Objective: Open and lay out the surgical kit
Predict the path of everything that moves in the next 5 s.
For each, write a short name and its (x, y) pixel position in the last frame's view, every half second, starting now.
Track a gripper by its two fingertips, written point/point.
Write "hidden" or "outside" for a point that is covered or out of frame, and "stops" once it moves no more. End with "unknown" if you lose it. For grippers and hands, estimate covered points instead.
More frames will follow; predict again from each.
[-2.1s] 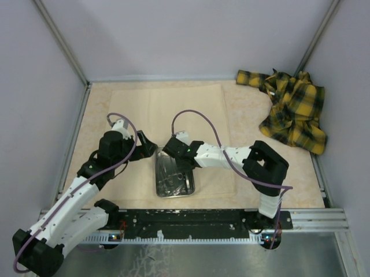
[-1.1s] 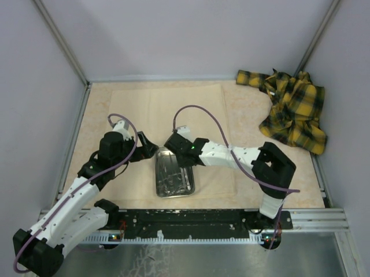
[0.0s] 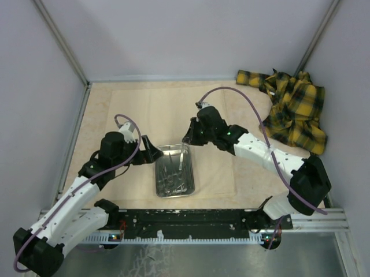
slim steel tweezers: (182, 158) (176, 153) (171, 150) (169, 147) (167, 139) (160, 122) (147, 101) hidden hidden (126, 103) (126, 103)
robot's left gripper: (148, 154)/(162, 153) (157, 159)/(171, 160) (165, 159)/(172, 160) (169, 161)/(170, 161) (169, 156)/(169, 156) (167, 133)/(167, 133) (149, 102)/(149, 102) (131, 103)/(131, 103) (124, 110)/(124, 110) stops
robot's right gripper: (183, 140)/(184, 140) (178, 137)/(179, 138) (172, 134)/(172, 134) (171, 133)/(172, 133) (173, 132)/(180, 134) (207, 128)/(216, 131) (215, 150)/(223, 153) (216, 159)/(224, 160) (217, 169)/(225, 171) stops

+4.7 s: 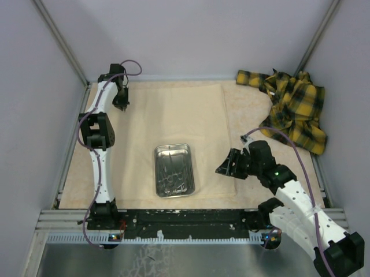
robot's left gripper: (123, 110)/(124, 110) (121, 108)/(126, 108) (128, 102)/(136, 101) (147, 129)/(158, 128) (152, 149)/(162, 148) (153, 153)/(162, 153) (153, 155)/(163, 155) (154, 155)/(163, 155) (154, 155)/(163, 156) (155, 156)/(164, 157) (157, 159)/(165, 160)
robot's right gripper: (217, 170)/(225, 172) (217, 171)/(225, 173) (217, 172)/(225, 174) (207, 174)/(215, 175) (188, 176)/(195, 175) (178, 173)/(186, 172) (177, 170)/(184, 170) (177, 171)/(184, 170) (175, 168)/(180, 168) (178, 168)/(178, 168) (177, 166)/(177, 166)

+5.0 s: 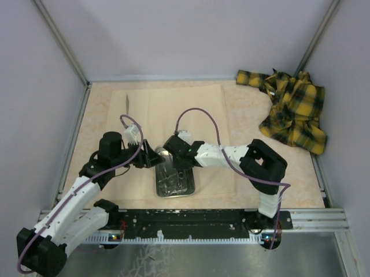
robot's left gripper: (157, 159)/(165, 159) (159, 164)/(166, 164) (166, 172)/(171, 172) (172, 175)/(176, 175) (178, 171)/(184, 171) (172, 163)/(178, 164) (155, 155)/(169, 158) (152, 157)/(166, 160) stops
robot's right gripper: (177, 166)/(177, 166) (178, 164)/(178, 164) (181, 161)/(182, 161) (181, 159)/(182, 159) (180, 158)/(181, 158) (180, 159)/(183, 159) (179, 169)/(185, 168) (177, 166)/(182, 165) (178, 168)/(183, 167) stops

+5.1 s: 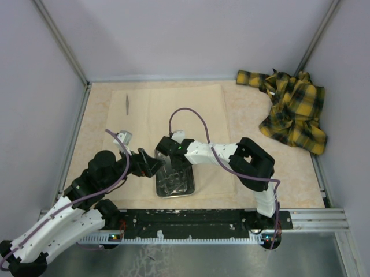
steel surgical scissors: (182, 167) (182, 167) (182, 167) (184, 162) (203, 132) (210, 110) (214, 104) (214, 102) (216, 106) stops
robot's left gripper: (150, 157)/(164, 161) (150, 157)/(164, 161) (149, 157)/(164, 160) (149, 157)/(163, 160) (149, 157)/(163, 160) (149, 157)/(164, 160) (150, 156)/(165, 159) (151, 155)/(166, 158) (151, 155)/(167, 158) (148, 153)/(164, 156) (141, 154)/(158, 156)
robot's right gripper: (179, 167)/(180, 167) (180, 167)/(180, 167) (179, 164)/(180, 164) (182, 156)/(182, 156) (205, 126)/(206, 126) (209, 105)/(210, 105) (214, 100)/(214, 100) (214, 99)/(215, 99) (210, 102)/(221, 102) (206, 93)/(222, 94) (192, 146)/(207, 144)

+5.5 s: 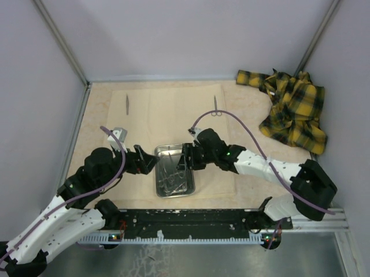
ring-handled steel forceps: (166, 173) (166, 173) (166, 173) (166, 173) (165, 173) (166, 170) (170, 164) (190, 140) (201, 119) (197, 108) (198, 108)
robot's right gripper: (176, 169)/(184, 168) (171, 178)/(177, 177) (169, 177)/(174, 176) (169, 179)/(174, 179) (167, 178)/(169, 178) (169, 180)/(170, 180) (174, 173)/(175, 173) (197, 150)/(197, 150) (207, 122)/(207, 122) (200, 114)/(201, 115) (203, 114)/(203, 114)

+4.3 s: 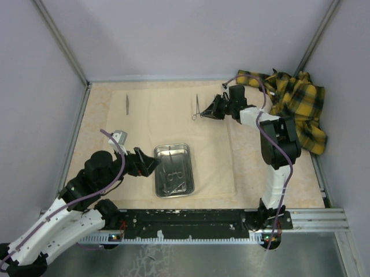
robot's left gripper: (145, 157)/(160, 159) (146, 157)/(161, 159) (146, 156)/(162, 158) (146, 156)/(162, 158) (146, 156)/(162, 158) (144, 154)/(160, 157) (141, 154)/(157, 156) (140, 154)/(155, 157) (137, 155)/(152, 158) stops
robot's right gripper: (202, 115)/(202, 115) (201, 114)/(201, 115) (203, 112)/(203, 112) (203, 114)/(204, 115) (204, 114)/(209, 117) (201, 113)/(208, 114) (182, 171)/(190, 169) (168, 181)/(175, 179) (168, 182)/(173, 180) (169, 183)/(173, 181) (170, 183)/(170, 183)

